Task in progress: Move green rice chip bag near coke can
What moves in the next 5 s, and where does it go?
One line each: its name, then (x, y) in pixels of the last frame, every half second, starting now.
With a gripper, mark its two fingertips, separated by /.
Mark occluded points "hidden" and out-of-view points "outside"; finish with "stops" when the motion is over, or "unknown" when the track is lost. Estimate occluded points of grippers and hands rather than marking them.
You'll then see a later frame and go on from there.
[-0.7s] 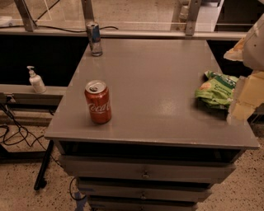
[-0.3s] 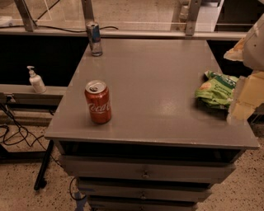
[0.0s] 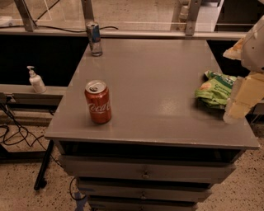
green rice chip bag: (222, 91) (222, 91) (222, 91) (222, 91) (222, 91) (222, 89) (217, 84) (211, 80) (208, 76) (205, 73) (194, 73)
robot gripper: (228, 121)/(224, 55) (220, 116)/(221, 53) (211, 114)/(217, 56) (206, 114)/(214, 63) (207, 114)/(214, 71) (207, 107)/(213, 74) (204, 98)/(207, 78) (199, 92)/(201, 73) (196, 86)/(199, 68) (194, 82)/(196, 65) (184, 84)/(184, 68)

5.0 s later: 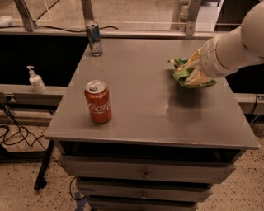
green rice chip bag: (194, 73) (174, 82) (158, 91) (146, 98) (137, 101) (135, 102) stops
robot gripper: (184, 84)/(184, 68) (169, 95)/(166, 79) (156, 106)/(152, 89) (146, 115)/(142, 98) (139, 120)/(134, 102) (136, 122)/(132, 105) (134, 124)/(130, 106) (133, 124)/(127, 103) (131, 125)/(124, 101) (143, 134)/(127, 79) (154, 125)/(140, 61)

